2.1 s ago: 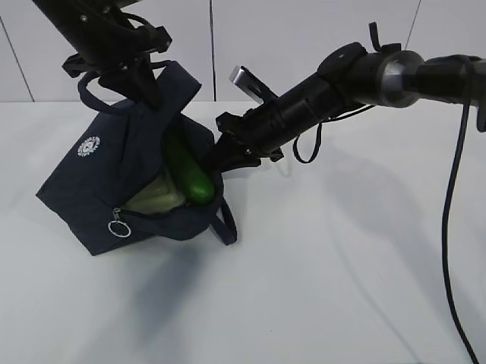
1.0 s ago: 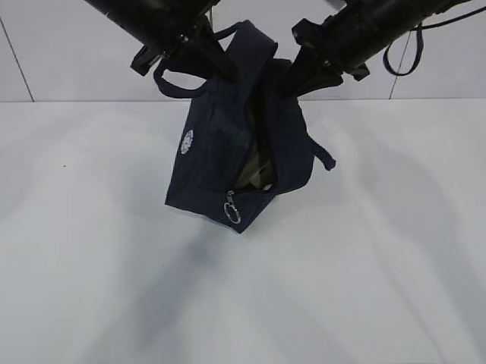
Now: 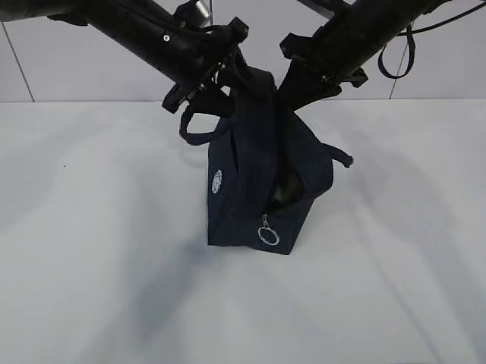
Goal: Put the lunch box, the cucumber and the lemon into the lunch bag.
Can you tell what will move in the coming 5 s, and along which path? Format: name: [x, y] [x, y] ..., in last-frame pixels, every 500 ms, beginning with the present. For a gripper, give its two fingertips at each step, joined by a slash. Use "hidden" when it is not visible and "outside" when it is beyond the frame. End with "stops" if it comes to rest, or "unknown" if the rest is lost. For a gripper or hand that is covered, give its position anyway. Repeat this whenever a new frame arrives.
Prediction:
navy lunch bag: [263, 167] [281, 164] [318, 160] [317, 160] [317, 160] [317, 160] [317, 160] [317, 160] [317, 160] [317, 158] [325, 140]
pale green lunch box: [275, 182] [284, 177] hidden hidden hidden hidden hidden hidden hidden hidden [329, 141]
robot's left gripper: [245, 116]/[263, 100] [186, 77]/[209, 56] outside outside outside [199, 39]/[230, 47] [205, 49]/[236, 57] [210, 61]/[240, 68] [209, 63]/[239, 71] [208, 64]/[237, 73] [206, 69]/[236, 77]
robot's right gripper: [274, 106]/[282, 108] [268, 57]/[284, 64] outside outside outside [427, 119]/[452, 122] [405, 133]/[425, 140] [396, 139]/[407, 149] [377, 153]/[385, 163] [374, 146]/[374, 146] [369, 101]/[369, 101]

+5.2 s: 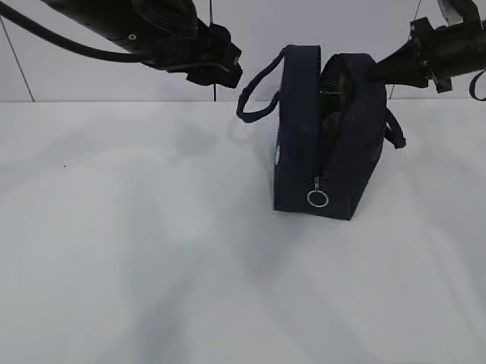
navy lunch bag: [329, 133] [326, 142] [325, 147] [327, 147] stops
pale green lunch box: [329, 141] [327, 149] [326, 154] [329, 155] stops
robot's left gripper: [206, 69]/[236, 78] [205, 72]/[235, 81] [204, 77]/[234, 86] [204, 78]/[233, 87] [204, 78]/[233, 87] [202, 68]/[232, 77] [206, 70]/[233, 76] [205, 70]/[232, 76] [201, 75]/[227, 83] [203, 93]/[228, 102] [202, 94]/[226, 103]
robot's right gripper: [364, 78]/[364, 78] [338, 90]/[338, 90] [346, 98]/[346, 99] [343, 50]/[356, 62] [373, 16]/[387, 26] [389, 73]/[405, 74] [377, 59]/[390, 67] [362, 176]/[375, 175] [342, 243]/[352, 230] [333, 247]/[346, 222] [325, 226]/[337, 201]

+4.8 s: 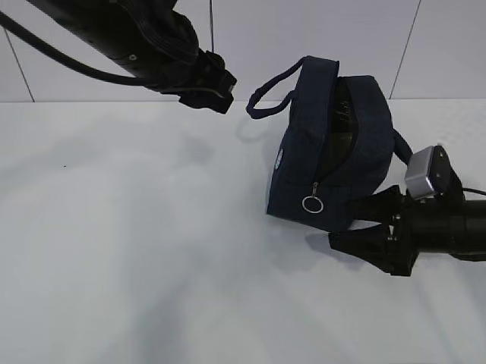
robot's right gripper: [329, 238]/[341, 211] [318, 231]/[329, 209] [301, 233]/[310, 216] [306, 232]/[315, 217] [318, 222]/[329, 210] [306, 220]/[316, 205] [296, 222]/[305, 207] [298, 223]/[305, 210] [299, 217]/[306, 208] [299, 207]/[307, 202] [292, 210]/[297, 207]

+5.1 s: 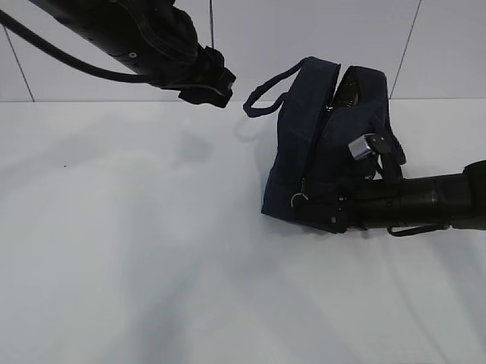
navy lunch bag: [326, 144] [324, 143] [324, 143] [324, 143] [323, 143] [321, 144] [314, 148] [308, 156] stops
robot's left gripper: [202, 88]/[226, 98] [202, 89]/[227, 99] [202, 90]/[226, 100] [201, 91]/[226, 101] [201, 91]/[226, 101] [201, 91]/[226, 101] [201, 91]/[226, 101] [202, 93]/[227, 103] [211, 131]/[235, 141] [239, 138]/[267, 151] [238, 165]/[267, 182]
robot's right gripper: [293, 211]/[298, 208] [294, 203]/[296, 202] [294, 204]/[296, 203] [295, 204]/[295, 204] [293, 203]/[293, 203] [284, 209]/[284, 209] [287, 195]/[287, 195] [293, 158]/[293, 158] [300, 143]/[300, 143] stops

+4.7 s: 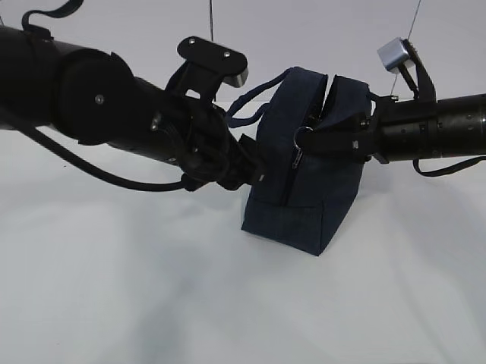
navy lunch bag: [307, 159] [307, 159] [307, 159] [307, 159] [306, 160] [305, 161] [305, 161] [302, 164] [296, 172] [289, 179] [283, 183]
robot's left gripper: [233, 152]/[262, 168] [245, 173]/[271, 189] [254, 169]/[277, 183] [268, 168]/[268, 168] [265, 176]/[265, 176] [265, 176]/[265, 177] [264, 180]/[264, 180] [260, 185]/[260, 185] [252, 194]/[252, 194] [240, 197]/[240, 198] [235, 196]/[235, 196]
robot's right gripper: [300, 143]/[300, 143] [300, 143]/[300, 143] [300, 143]/[300, 143] [300, 142]/[300, 142] [301, 134]/[301, 134] [306, 115]/[306, 115] [317, 78]/[317, 78] [324, 73]/[324, 73] [328, 58]/[328, 58] [324, 65]/[324, 65] [320, 79]/[320, 79]

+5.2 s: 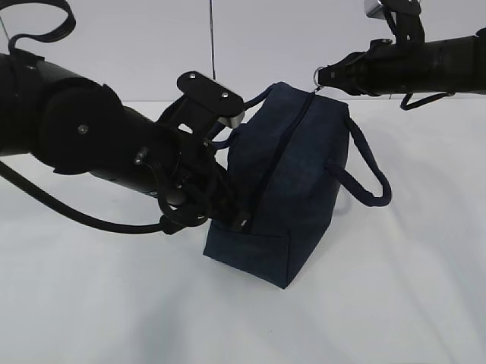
navy lunch bag: [282, 184] [277, 185] [274, 185] [273, 185] [273, 185] [272, 187] [268, 181] [253, 146] [249, 130] [236, 133] [233, 146]
robot's left gripper: [234, 196]/[235, 196] [214, 174]/[238, 192] [191, 61]/[220, 71] [235, 70]/[262, 78] [238, 101]/[262, 106] [242, 118]/[260, 122] [251, 114]/[251, 114] [254, 70]/[254, 70] [250, 31]/[250, 31] [248, 39]/[248, 39] [250, 85]/[250, 85]
robot's right gripper: [318, 78]/[318, 78] [315, 78]/[315, 78] [314, 77]/[314, 77] [311, 77]/[311, 77] [311, 77]/[311, 77] [311, 77]/[311, 77] [316, 78]/[316, 78] [329, 73]/[329, 73] [319, 84]/[319, 84] [318, 71]/[325, 74] [340, 44]/[353, 54]

